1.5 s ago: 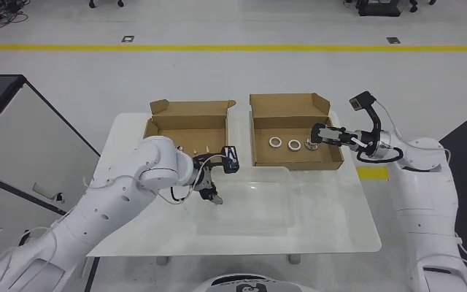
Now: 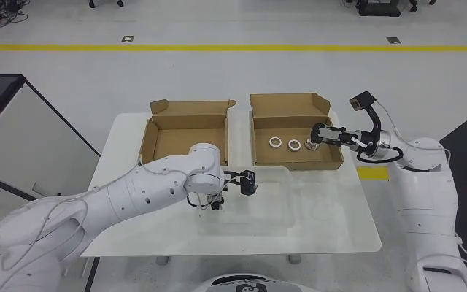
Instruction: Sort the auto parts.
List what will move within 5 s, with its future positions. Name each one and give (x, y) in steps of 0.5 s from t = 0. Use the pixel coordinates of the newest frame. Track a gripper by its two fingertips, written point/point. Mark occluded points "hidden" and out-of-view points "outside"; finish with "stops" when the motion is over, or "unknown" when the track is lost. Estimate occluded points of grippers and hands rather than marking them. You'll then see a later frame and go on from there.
small silver bolt: hidden hidden hidden hidden hidden hidden hidden hidden hidden (233, 169) (218, 183)
robot's left gripper: (219, 186)/(218, 212) (217, 190)/(218, 211) (215, 191)/(217, 211) (213, 191)/(214, 210) (212, 192)/(214, 208) (217, 198)/(217, 199) (219, 196)/(219, 196) (218, 192)/(218, 193) (232, 174)/(232, 175) (233, 165)/(233, 166) (224, 185)/(223, 186)

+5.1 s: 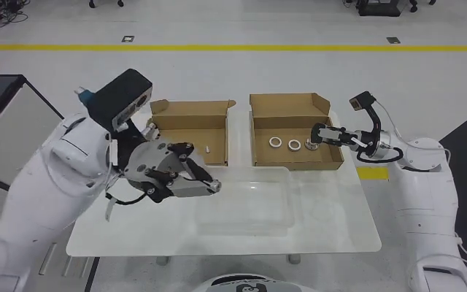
small silver bolt: (215, 186) (195, 161) (174, 136) (159, 127) (146, 120) (142, 128) (144, 127) (153, 130) (141, 128) (169, 120) (196, 117)
robot's left gripper: (217, 185)/(217, 186) (173, 145)/(172, 146) (181, 135)/(180, 136) (141, 125)/(139, 126) (153, 123)/(152, 124) (164, 132)/(163, 133) (136, 128)/(135, 129) (175, 136)/(174, 137) (146, 130)/(144, 131) (153, 125)/(152, 126) (214, 112)/(214, 113)

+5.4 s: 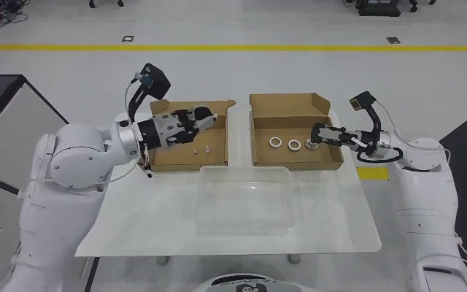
small silver bolt: (215, 116) (213, 131) (211, 136) hidden hidden hidden hidden hidden hidden hidden (209, 142)
robot's left gripper: (213, 118)/(214, 119) (210, 134)/(211, 134) (209, 133)/(209, 133) (206, 133)/(206, 134) (204, 133)/(205, 133) (199, 137)/(200, 138) (195, 142)/(195, 143) (193, 145)/(194, 145) (186, 142)/(202, 151) (179, 130)/(210, 144) (188, 114)/(216, 127)

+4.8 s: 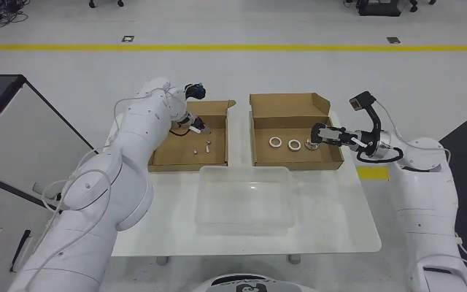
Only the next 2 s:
robot's left gripper: (179, 120)/(210, 133) (201, 107)/(222, 124) (204, 107)/(218, 133) (194, 135)/(208, 175) (189, 144)/(200, 192)

